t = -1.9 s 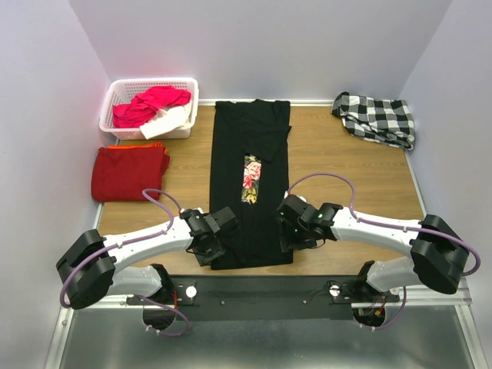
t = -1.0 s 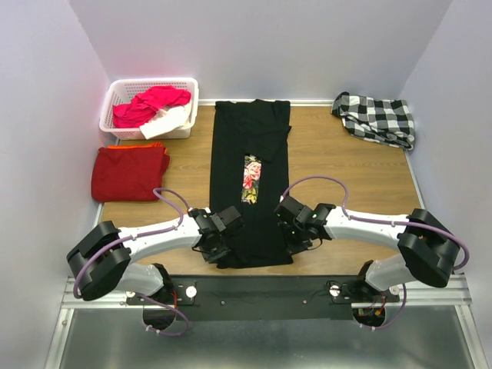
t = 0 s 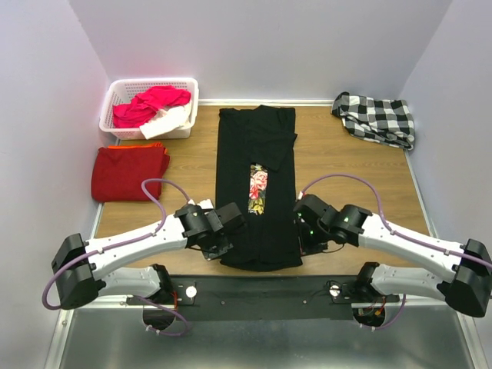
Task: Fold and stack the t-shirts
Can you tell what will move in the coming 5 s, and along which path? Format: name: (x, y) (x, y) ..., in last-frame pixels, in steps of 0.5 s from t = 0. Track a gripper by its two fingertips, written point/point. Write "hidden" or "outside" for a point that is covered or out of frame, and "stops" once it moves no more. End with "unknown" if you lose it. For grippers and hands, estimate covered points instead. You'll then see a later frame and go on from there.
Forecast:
black t-shirt with floral print: (257, 189) (257, 171) (256, 165) (256, 158) stops
robot's left gripper: (224, 255)/(224, 255) (225, 216)/(225, 216) (223, 166)/(223, 166) (223, 141)/(223, 141) (220, 142)/(222, 141) (219, 122)/(226, 120) (211, 156)/(219, 155) (214, 187)/(222, 187) (214, 195)/(221, 194) (216, 195)/(223, 194) (222, 194)/(222, 194)
robot's right gripper: (297, 254)/(297, 254) (297, 221)/(297, 221) (295, 175)/(295, 175) (288, 154)/(288, 154) (287, 151)/(295, 151) (293, 143)/(304, 144) (282, 168)/(293, 168) (287, 190)/(302, 191) (286, 198)/(301, 200) (282, 191)/(297, 192) (288, 195)/(288, 195)

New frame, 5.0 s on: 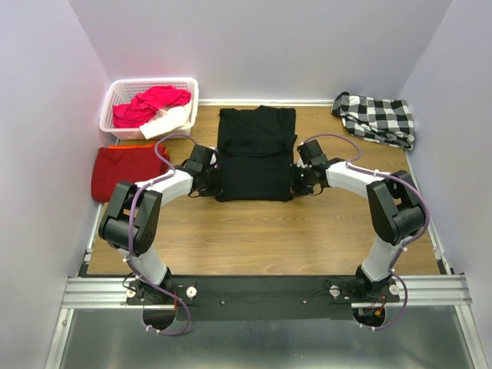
black t-shirt with floral print: (256, 155) (256, 158) (258, 156) (260, 159) (262, 161) (262, 153) (263, 146) (264, 143) (264, 142) (262, 146) (260, 155)
robot's left gripper: (222, 194)/(222, 194) (217, 195)/(217, 195) (214, 169)/(214, 169) (213, 170)/(213, 170) (224, 147)/(224, 147) (229, 126)/(229, 126) (232, 129)/(232, 129) (228, 102)/(236, 101) (233, 113)/(240, 113) (239, 155)/(245, 155) (231, 170)/(236, 169)
robot's right gripper: (288, 195)/(288, 195) (291, 194)/(291, 194) (295, 178)/(295, 178) (299, 179)/(299, 179) (303, 166)/(303, 166) (302, 145)/(302, 145) (298, 138)/(298, 138) (303, 113)/(313, 116) (300, 129)/(310, 132) (284, 153)/(294, 156) (285, 168)/(295, 170)

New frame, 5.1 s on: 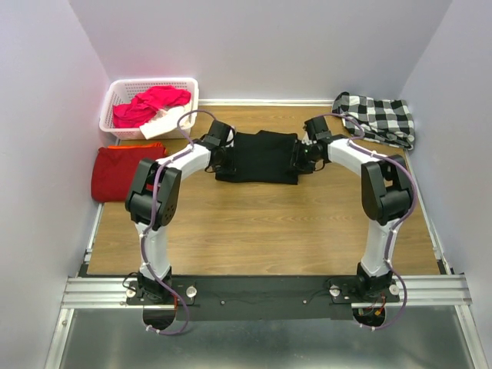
black t-shirt with floral print: (259, 158) (256, 169) (254, 174) (254, 174) (254, 174) (254, 174) (252, 174) (235, 176) (210, 177) (194, 176) (173, 175)
robot's left gripper: (230, 173)/(234, 173) (227, 192)/(232, 191) (208, 156)/(222, 155) (197, 162)/(213, 161) (209, 180)/(223, 178) (216, 178)/(227, 175) (218, 179)/(218, 179) (201, 178)/(201, 178) (176, 170)/(176, 170) (163, 164)/(163, 164) (143, 157)/(143, 157)
robot's right gripper: (286, 171)/(296, 174) (295, 191)/(305, 194) (296, 185)/(308, 188) (297, 183)/(309, 186) (297, 174)/(308, 178) (297, 173)/(309, 176) (298, 173)/(310, 176) (298, 169)/(310, 172) (297, 167)/(309, 170) (295, 168)/(306, 171) (292, 171)/(303, 174)

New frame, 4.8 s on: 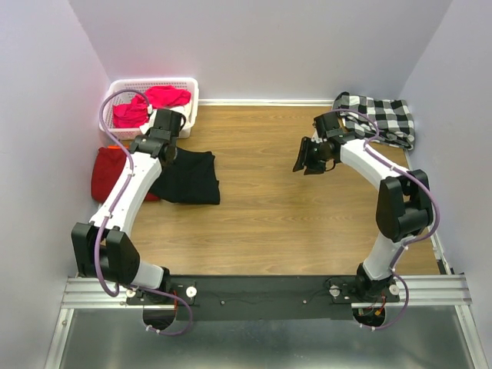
black t-shirt with floral print: (184, 177) (155, 173) (145, 173) (137, 174) (134, 175) stops
robot's left gripper: (154, 163)/(154, 163) (122, 152)/(122, 152) (104, 156)/(104, 156) (94, 160)/(94, 160) (95, 175)/(95, 175) (91, 183)/(104, 175) (101, 157)/(116, 148) (156, 134)/(174, 127) (203, 133)/(225, 133) (237, 146)/(260, 151) (236, 139)/(262, 144)
robot's right gripper: (293, 170)/(304, 173) (292, 171)/(303, 174) (292, 171)/(303, 174) (292, 172)/(303, 175) (293, 175)/(304, 178) (293, 174)/(304, 177) (294, 175)/(305, 179) (297, 173)/(308, 176) (313, 168)/(325, 170) (321, 166)/(335, 170) (323, 167)/(337, 171)

